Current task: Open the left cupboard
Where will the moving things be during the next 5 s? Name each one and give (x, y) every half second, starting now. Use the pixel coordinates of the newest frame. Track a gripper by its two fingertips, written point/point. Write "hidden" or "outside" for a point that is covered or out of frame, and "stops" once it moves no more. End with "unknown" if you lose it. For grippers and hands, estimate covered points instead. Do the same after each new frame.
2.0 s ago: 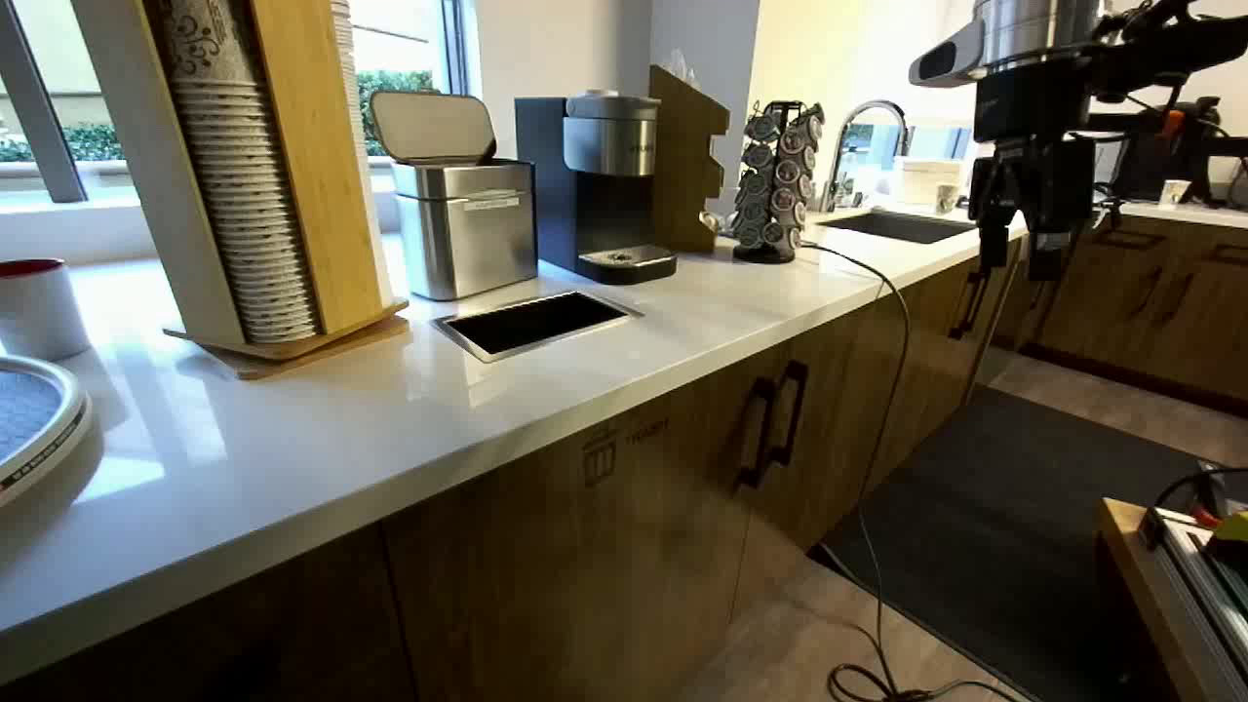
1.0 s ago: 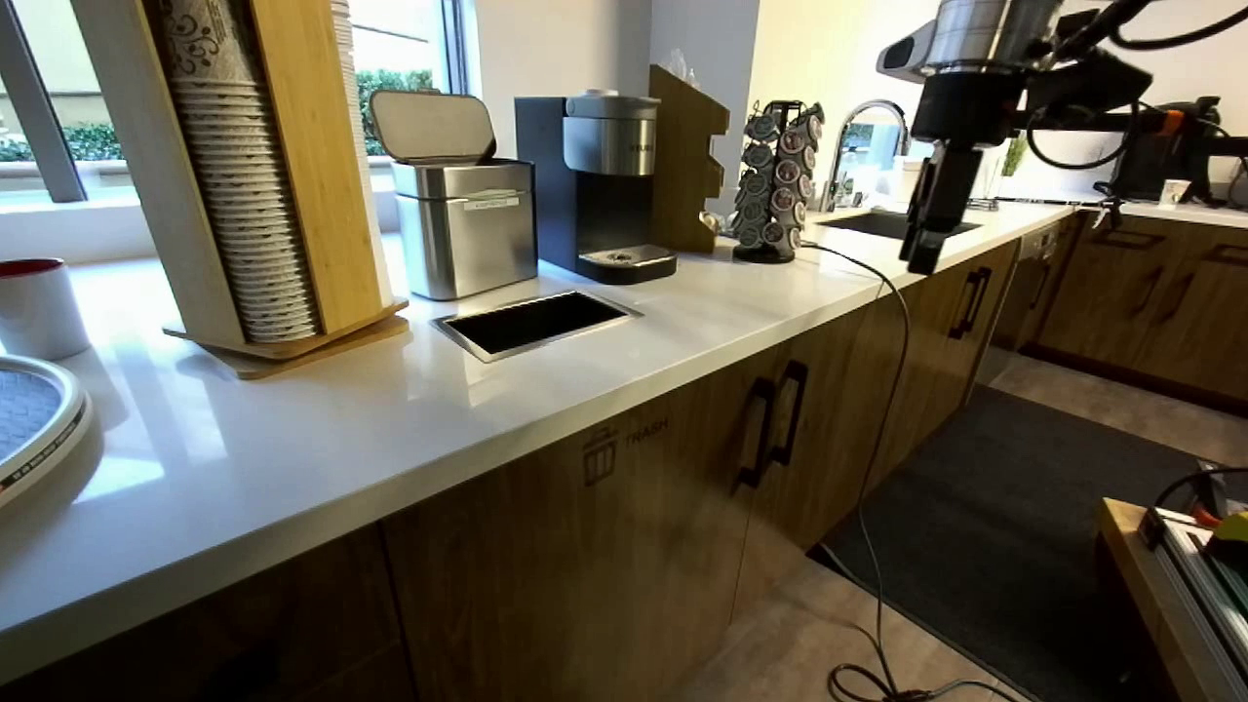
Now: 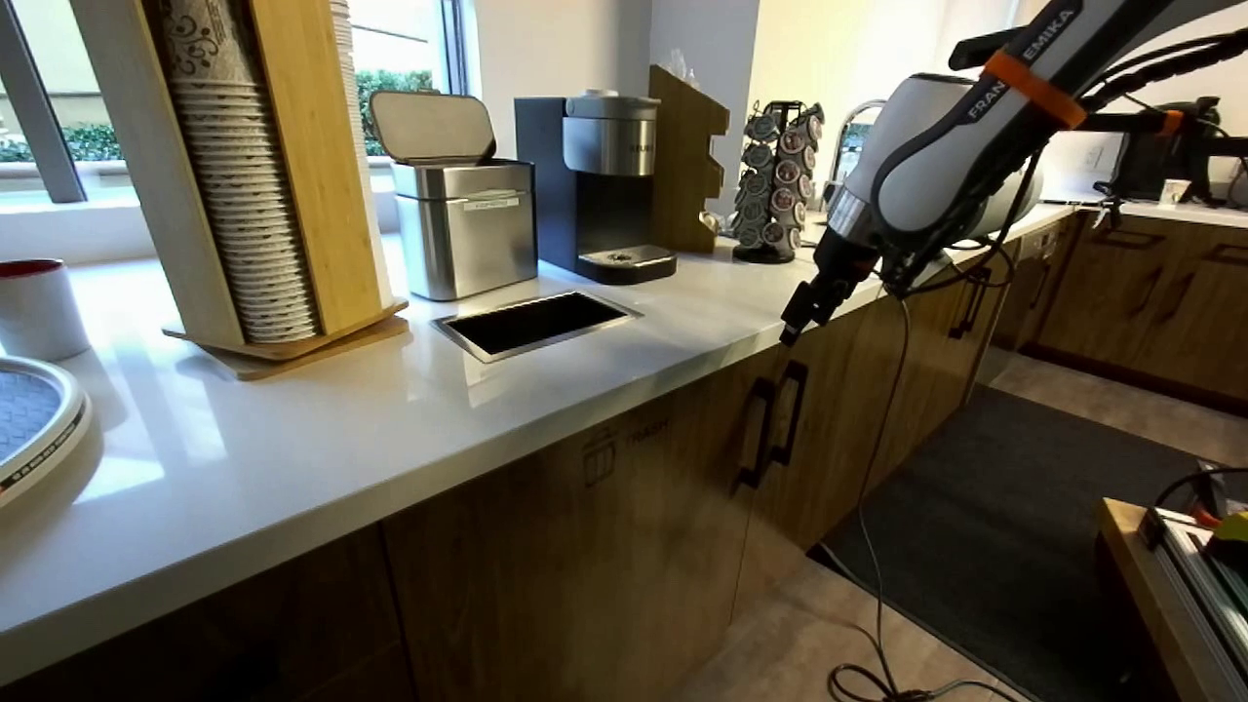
dark wooden cupboard door: (575, 550) (575, 550) (575, 550) (575, 550) (575, 550) (576, 550) (586, 553) (596, 556) (612, 562) (624, 566) (635, 569)
gripper: (817, 323)/(788, 343) (825, 328)/(795, 348) (839, 355)/(808, 376) (815, 376)/(784, 395) (783, 385)/(759, 398) (770, 388)/(759, 395) (768, 394)/(764, 396) (798, 408)/(793, 410) (834, 429)/(829, 431) (859, 445)/(854, 447) (885, 462)/(874, 465)

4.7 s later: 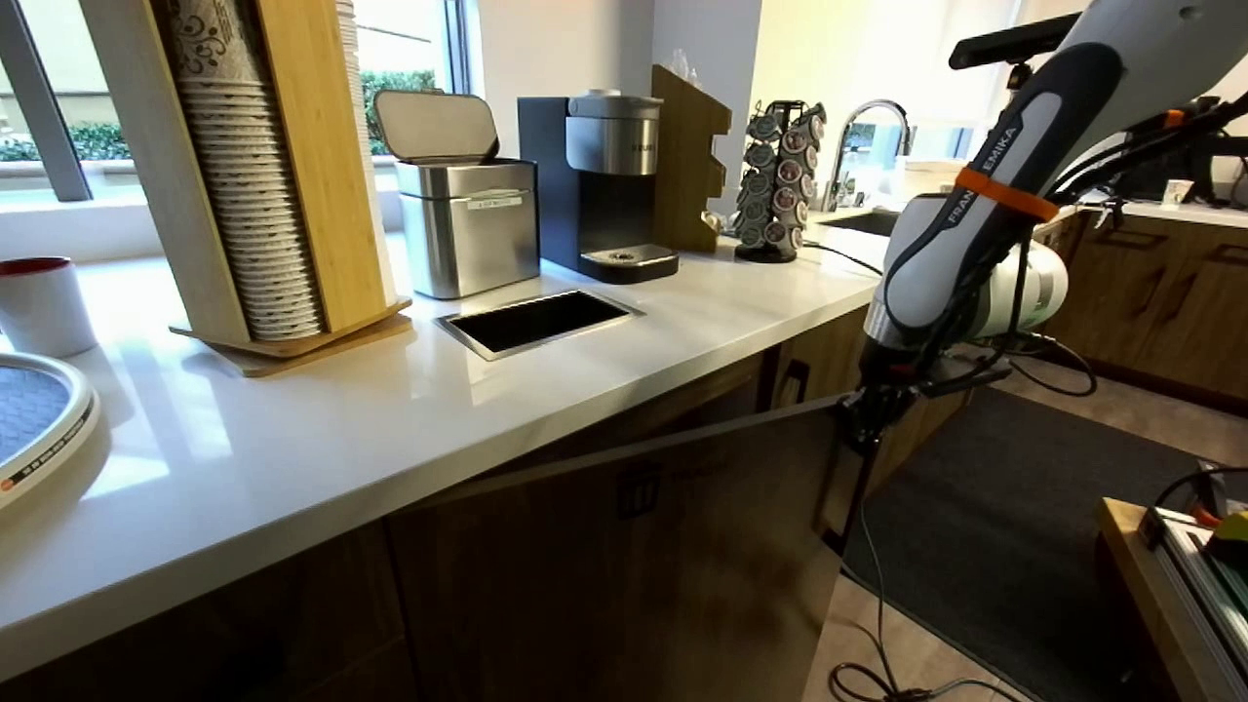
dark wooden cupboard door: (630, 567) (640, 571) (650, 575) (657, 577) (657, 577) (657, 577) (657, 577) (657, 577) (660, 579) (681, 590) (718, 609)
gripper: (866, 450)/(860, 452) (918, 475)/(892, 481) (1002, 489)/(938, 495) (1101, 463)/(1026, 463) (1058, 379)/(1005, 384) (901, 371)/(883, 369) (852, 395)/(851, 395) (862, 438)/(861, 438) (886, 473)/(885, 474) (924, 499)/(924, 499) (1007, 546)/(1006, 546)

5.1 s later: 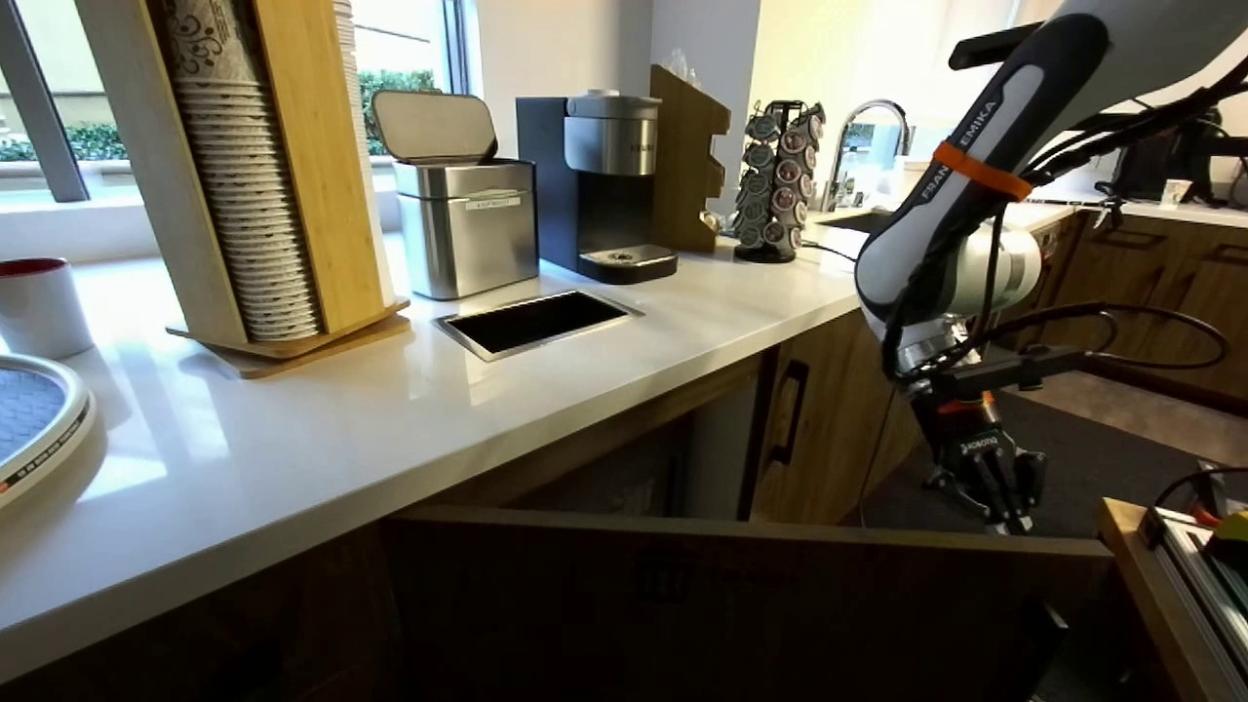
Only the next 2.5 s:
dark wooden cupboard door: (729, 614) (740, 628) (718, 638) stops
gripper: (1029, 558)/(1028, 558) (1076, 606)/(1075, 607) (1099, 697)/(1098, 698) (1041, 602)/(1040, 603) (1054, 485)/(1034, 511) (1028, 355)/(1008, 406)

